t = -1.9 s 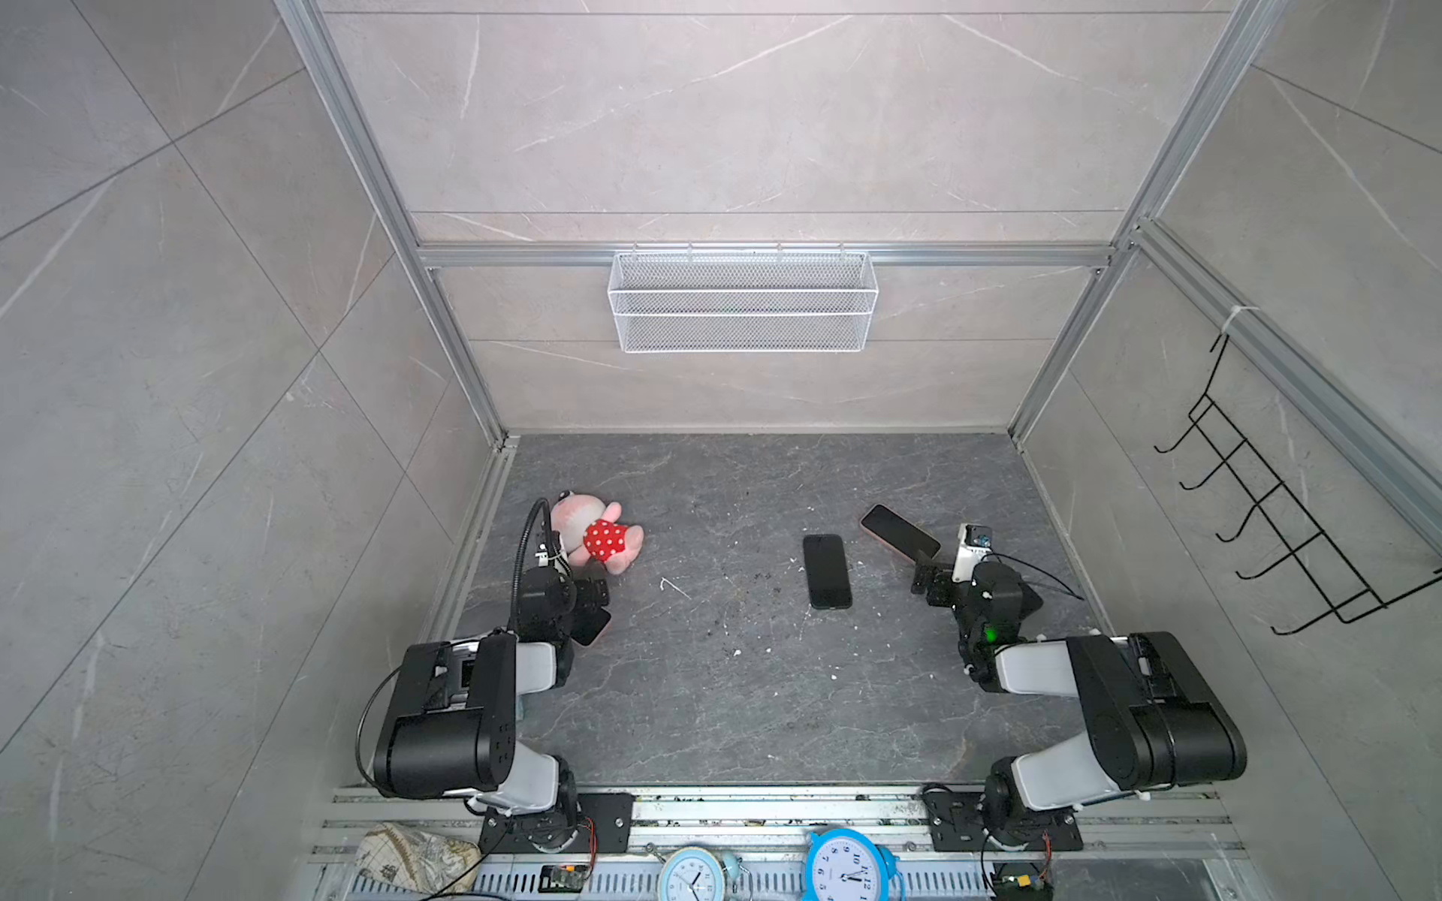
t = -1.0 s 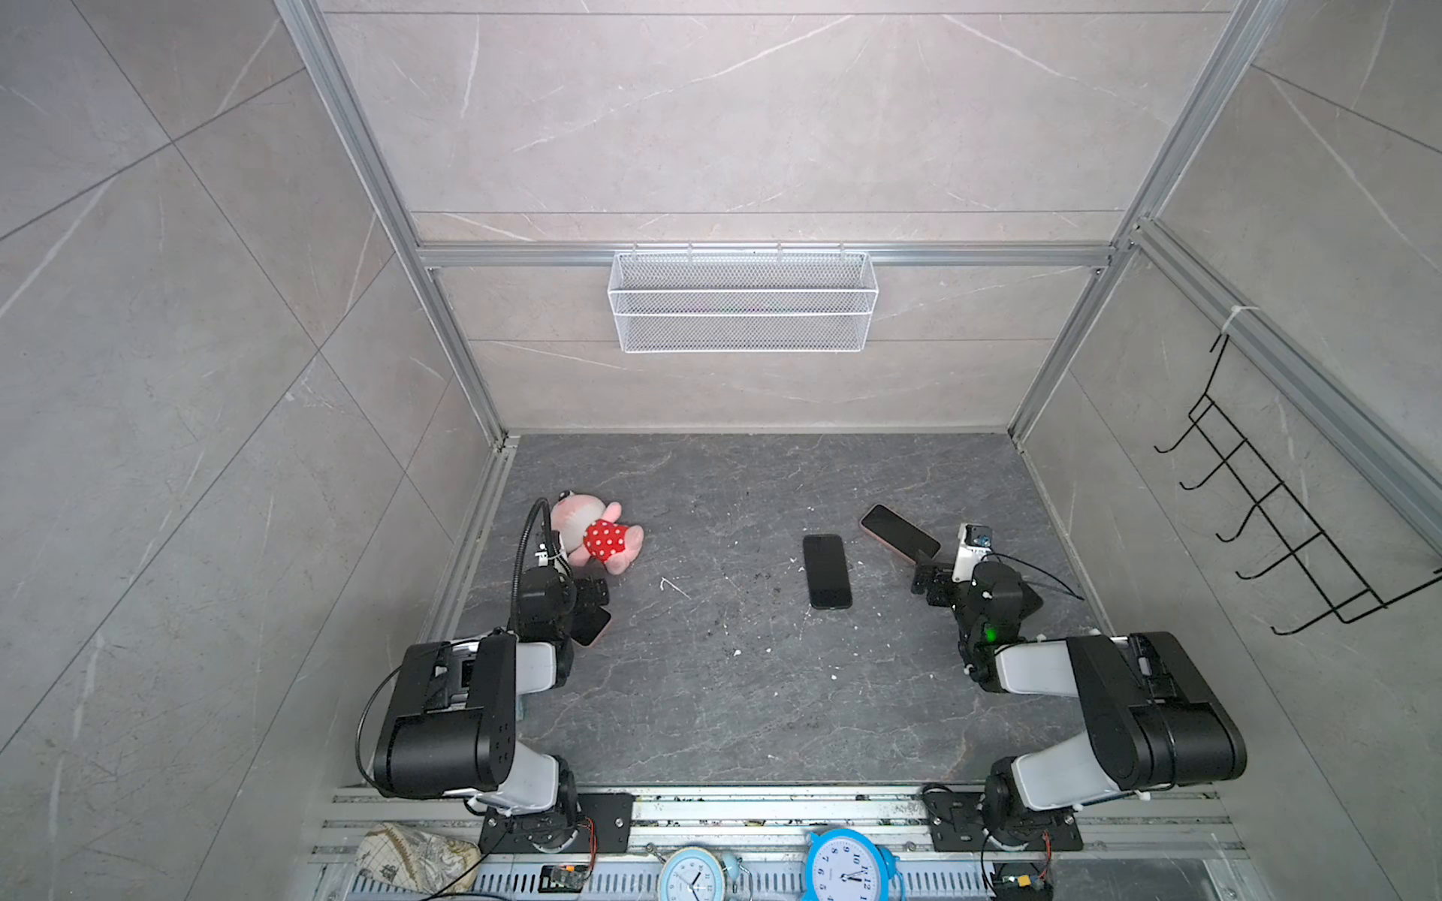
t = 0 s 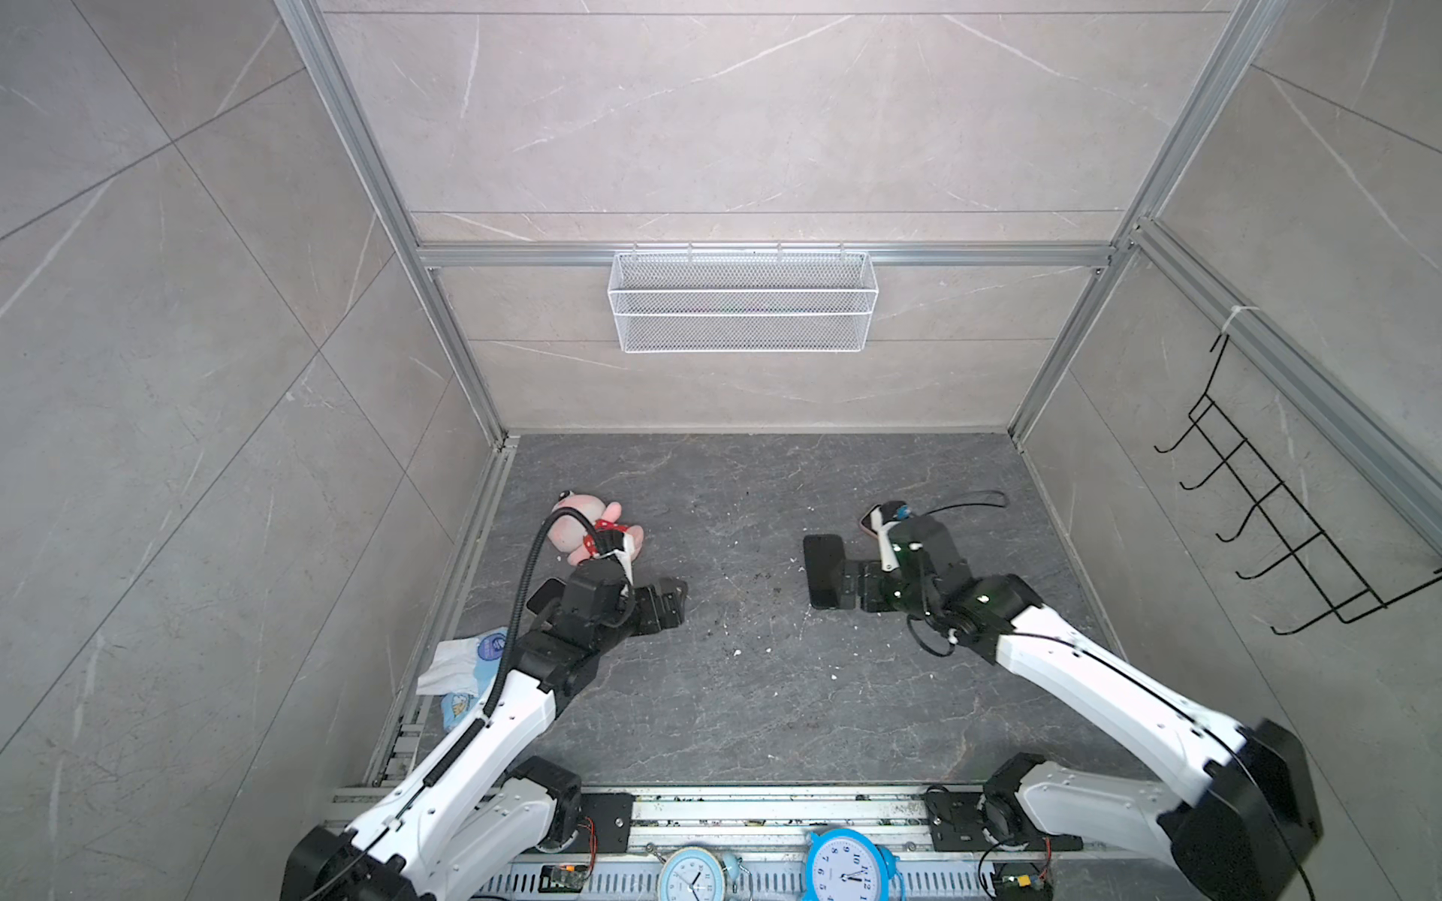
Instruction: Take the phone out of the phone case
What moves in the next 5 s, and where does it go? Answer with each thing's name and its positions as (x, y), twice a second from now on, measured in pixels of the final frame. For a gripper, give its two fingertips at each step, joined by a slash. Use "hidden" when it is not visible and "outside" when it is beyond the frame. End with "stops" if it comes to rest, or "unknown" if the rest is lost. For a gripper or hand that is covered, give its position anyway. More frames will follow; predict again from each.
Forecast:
black smartphone: (827, 570) (827, 570) (827, 570) (827, 570) (827, 573) (827, 578) (817, 581) (797, 595) (790, 603) (789, 605) (768, 584)
black phone case: (827, 570) (827, 570) (827, 570) (827, 570) (827, 573) (827, 578) (817, 581) (797, 595) (790, 603) (789, 605) (768, 584)
robot's left gripper: (634, 596)/(686, 588) (662, 623)/(716, 621) (682, 624)/(734, 623) (692, 618)/(743, 618) (699, 614)/(749, 613) (717, 607)/(764, 603) (744, 603)/(784, 593) (747, 603)/(779, 589) (759, 594)/(778, 583) (775, 588)/(778, 586) (756, 575)/(760, 573)
robot's right gripper: (832, 576)/(886, 574) (796, 603)/(850, 596) (803, 592)/(856, 590) (802, 584)/(853, 583) (806, 583)/(848, 581) (809, 584)/(846, 582) (804, 598)/(840, 594) (781, 614)/(814, 604) (777, 623)/(808, 610) (777, 624)/(808, 611) (777, 604)/(812, 594)

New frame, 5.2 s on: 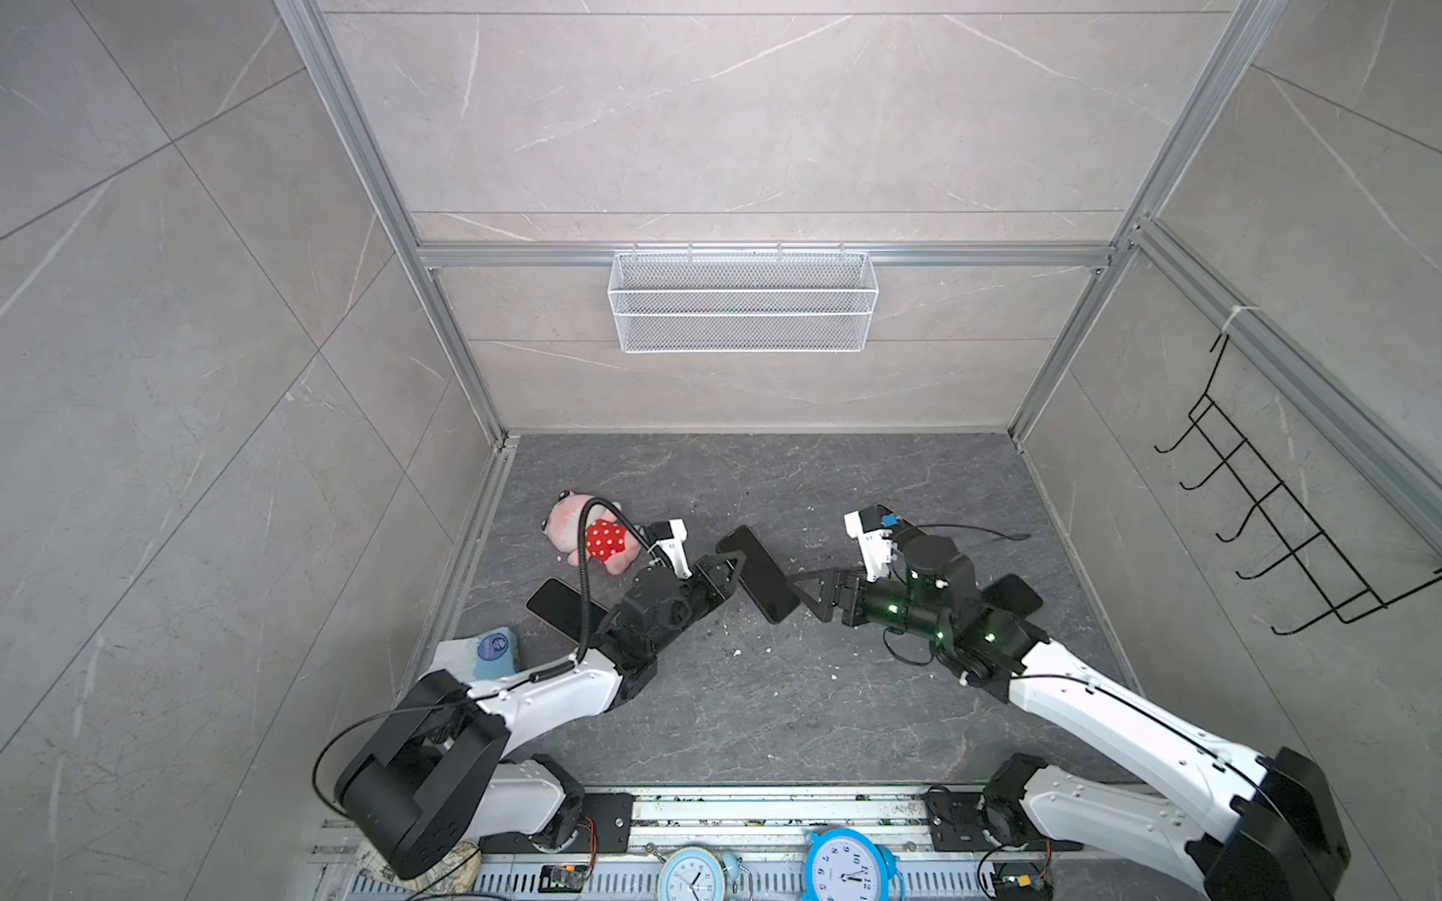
black smartphone: (759, 574) (751, 531) (752, 527) (750, 527) (748, 527) (750, 525) (755, 529) (755, 528) (756, 528) (762, 536) (769, 533)
black phone case: (759, 574) (751, 531) (752, 527) (750, 527) (748, 527) (750, 525) (755, 529) (755, 528) (756, 528) (762, 536) (769, 533)
robot's left gripper: (742, 558)/(745, 556) (726, 517)/(728, 515) (726, 517)/(726, 516) (725, 517)/(725, 516) (726, 519)/(726, 517) (726, 518)/(726, 516) (730, 521)/(730, 519) (732, 522)/(732, 521) (730, 519)/(729, 518) (736, 527)/(735, 524) (741, 527)/(741, 523)
robot's right gripper: (788, 581)/(818, 578) (775, 592)/(784, 590) (767, 593)/(773, 591) (767, 588)/(770, 587) (768, 586)/(770, 585) (769, 585)/(770, 585) (767, 584)/(772, 582) (770, 578)/(774, 577) (770, 576)/(771, 576) (779, 586)/(781, 584) (785, 584)/(788, 579)

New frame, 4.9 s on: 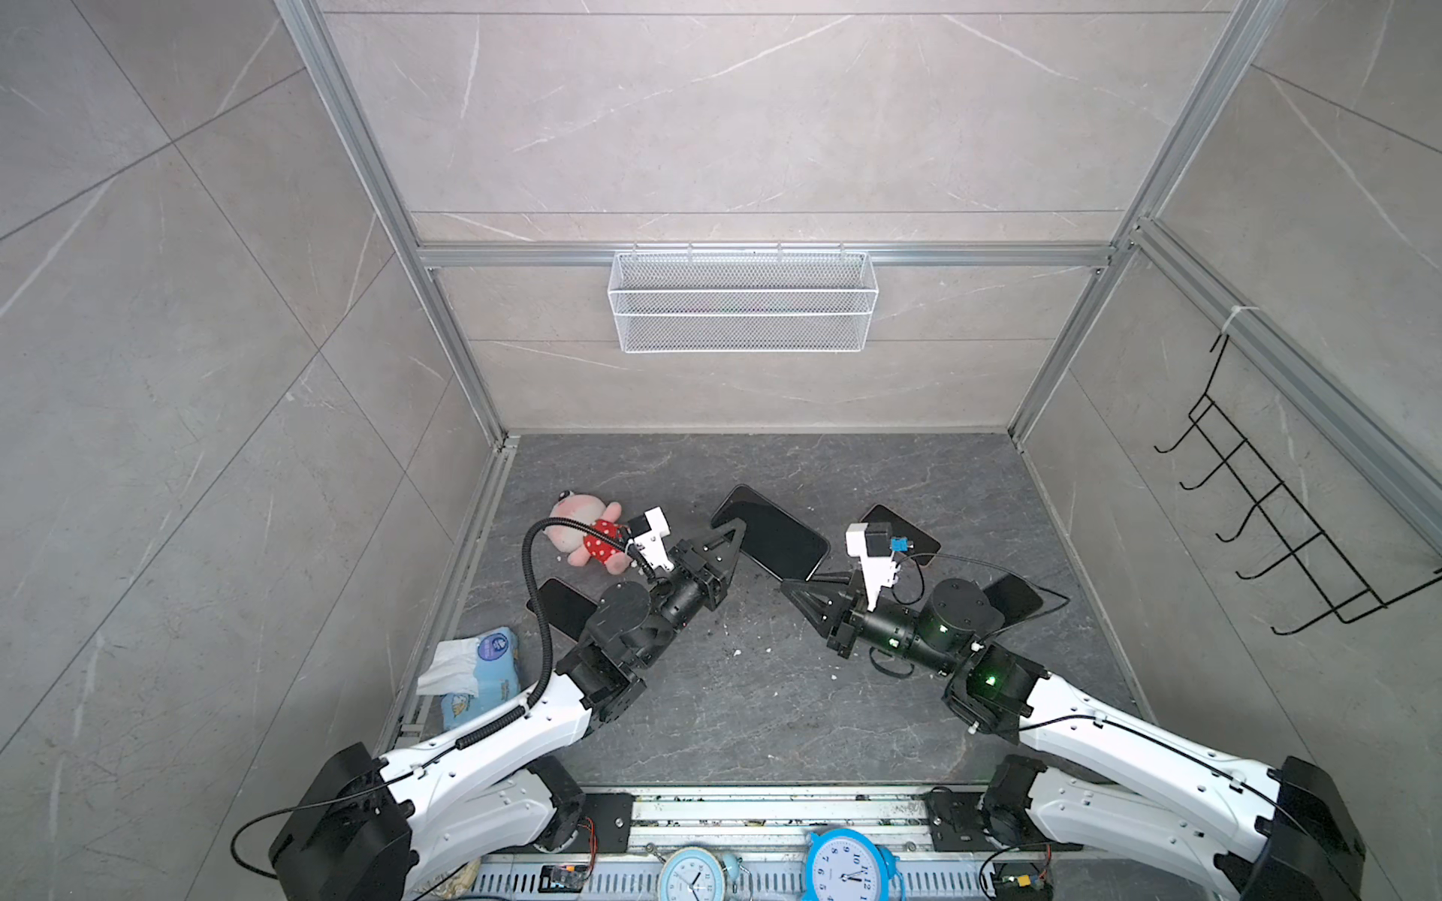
black smartphone: (768, 534) (772, 532) (768, 530) (760, 527) (767, 526) (778, 546) (783, 575) (786, 581) stops
black phone case: (768, 534) (772, 532) (768, 530) (760, 527) (767, 526) (778, 546) (783, 575) (786, 581) stops
robot's left gripper: (741, 526)/(741, 523) (743, 525)/(743, 521) (735, 524)/(736, 520) (734, 519)/(735, 516) (731, 507)/(733, 505) (775, 525)/(777, 528) (779, 552)/(780, 556) stops
robot's right gripper: (784, 584)/(787, 579) (789, 581)/(795, 572) (793, 587)/(808, 571) (794, 596)/(821, 572) (809, 610)/(838, 571) (810, 642)/(827, 600) (814, 650)/(821, 614) (801, 656)/(803, 630) (798, 653)/(799, 634) stops

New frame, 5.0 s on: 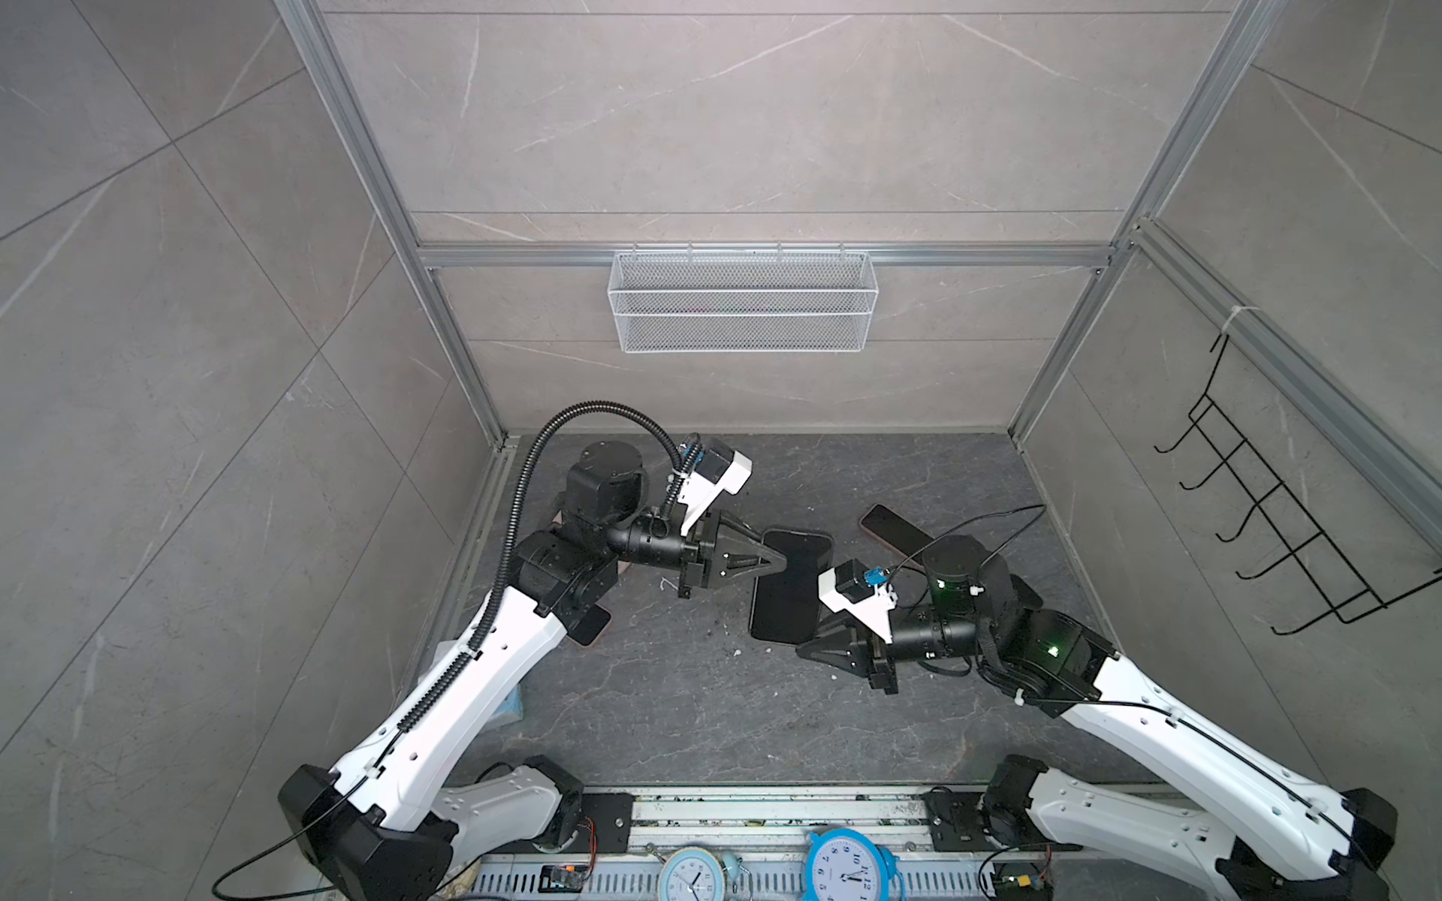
black smartphone: (791, 586) (802, 590) (807, 583) (786, 550) (776, 527) (776, 520) (778, 517) (779, 514) (781, 517) (790, 535) (793, 564)
black phone case: (791, 586) (802, 590) (807, 583) (786, 550) (776, 527) (776, 520) (778, 517) (779, 514) (781, 517) (790, 535) (793, 564)
robot's left gripper: (783, 556)/(783, 561) (806, 556)/(806, 559) (814, 550)/(815, 551) (773, 513)/(776, 513) (757, 498)/(758, 496) (755, 495)/(755, 493) (757, 493)/(757, 491) (760, 493)/(759, 491) (761, 497)/(761, 495) (768, 510)/(768, 507) (748, 550)/(768, 534)
robot's right gripper: (797, 651)/(797, 642) (798, 660)/(797, 650) (797, 638)/(798, 635) (819, 615)/(834, 589) (818, 595)/(829, 586) (802, 583)/(810, 580) (800, 578)/(808, 575) (799, 572)/(807, 570) (807, 562)/(811, 562) (809, 561)/(810, 561) (812, 586)/(814, 586)

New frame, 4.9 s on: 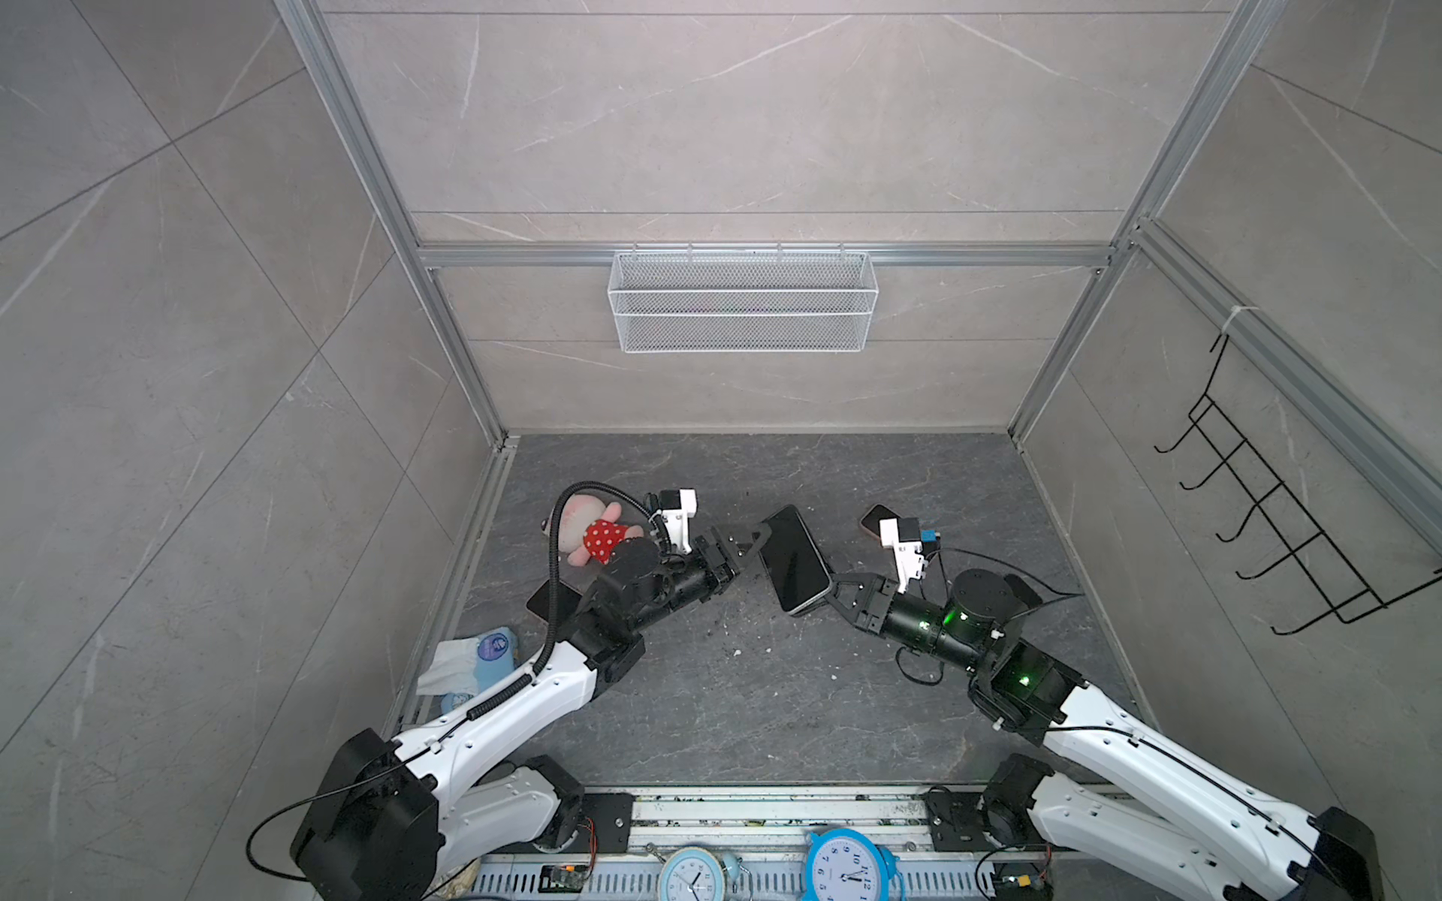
black smartphone: (793, 559) (793, 583) (795, 587) (795, 590) (795, 588) (798, 592) (798, 599) (795, 608) (777, 628) (763, 647) (759, 664)
black phone case: (793, 559) (793, 583) (795, 587) (795, 590) (795, 588) (798, 592) (798, 599) (798, 608) (804, 633) (824, 626) (831, 631)
robot's left gripper: (754, 546)/(769, 530) (756, 566)/(791, 570) (788, 604)/(819, 636) (785, 602)/(810, 630) (783, 596)/(809, 624) (785, 601)/(806, 623) (791, 603)/(800, 613) (783, 601)/(788, 607) (756, 592)/(760, 598) (754, 629)/(756, 635) (763, 660)/(764, 665)
robot's right gripper: (813, 579)/(814, 580) (809, 597)/(810, 599) (807, 599)/(808, 601) (806, 605)/(808, 606) (806, 605)/(807, 606) (808, 607)/(809, 608) (808, 609)/(810, 611) (808, 616)/(809, 617) (818, 644)/(819, 645) (845, 638)/(846, 639) (845, 646)/(847, 648)

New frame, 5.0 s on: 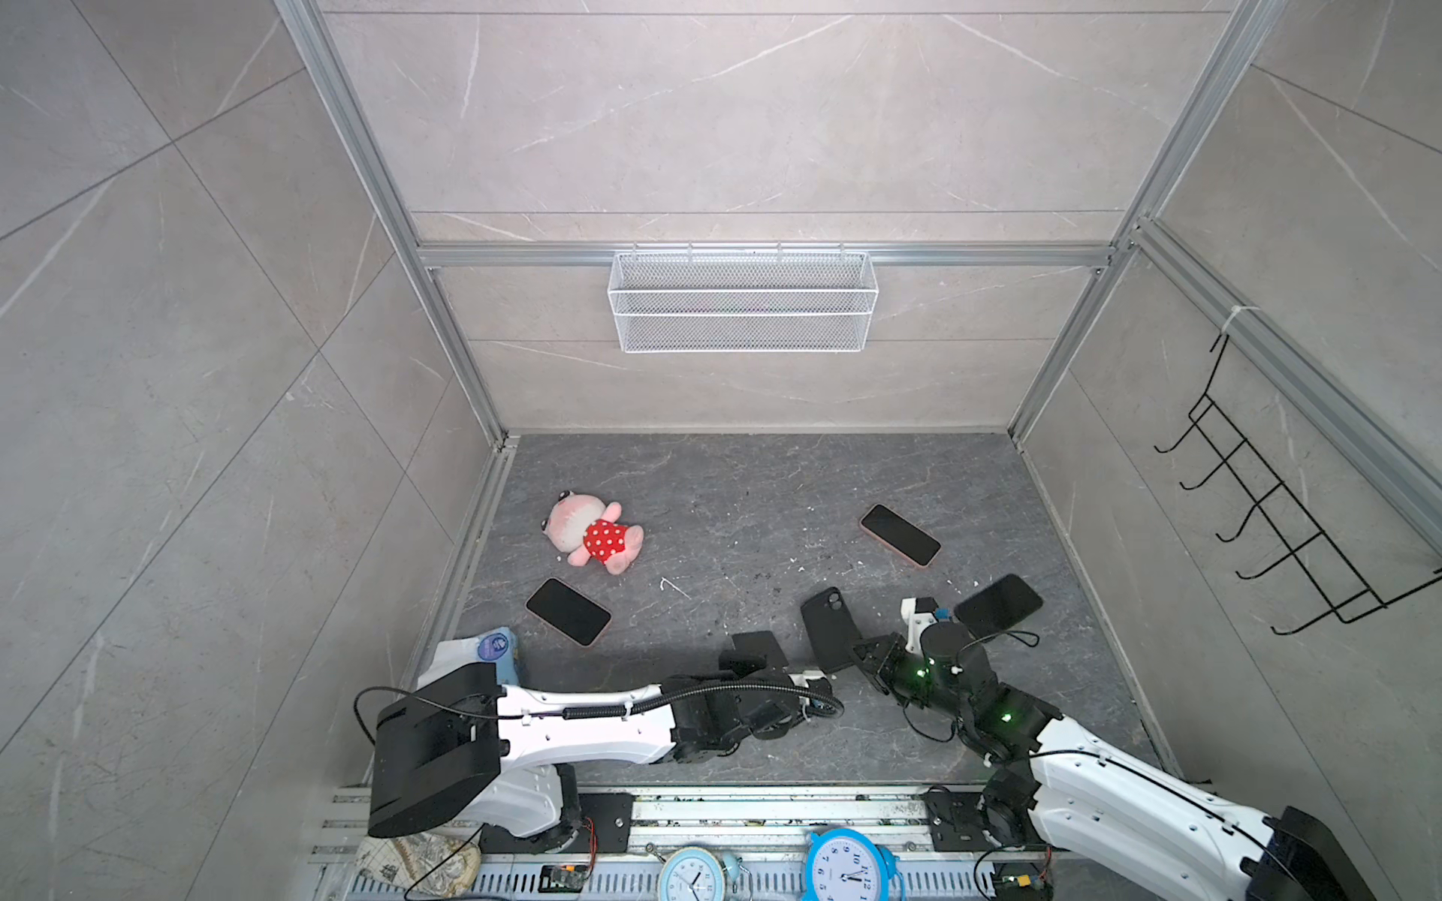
black smartphone: (759, 664) (759, 658) (755, 646) (755, 646) (755, 646) (755, 646) (755, 646) (755, 646) (736, 646) (713, 646) (694, 646)
black phone case: (831, 631) (820, 642) (813, 649) (809, 655) (807, 658) (807, 658) (807, 658) (803, 658) (779, 656) (751, 655) (728, 653)
robot's left gripper: (763, 660)/(764, 665) (760, 667)/(760, 684) (753, 661)/(752, 696) (737, 625)/(756, 679) (707, 607)/(759, 649) (683, 619)/(740, 643) (675, 621)/(733, 641) (673, 621)/(730, 640) (672, 623)/(728, 642) (671, 630)/(727, 647) (661, 630)/(719, 644)
robot's right gripper: (845, 646)/(847, 648) (835, 657)/(836, 659) (828, 666)/(831, 670) (806, 670)/(828, 695) (820, 669)/(855, 684) (819, 665)/(848, 666) (822, 667)/(835, 666) (820, 665)/(829, 664) (816, 655)/(823, 655) (789, 652)/(794, 651) (736, 651)/(747, 651)

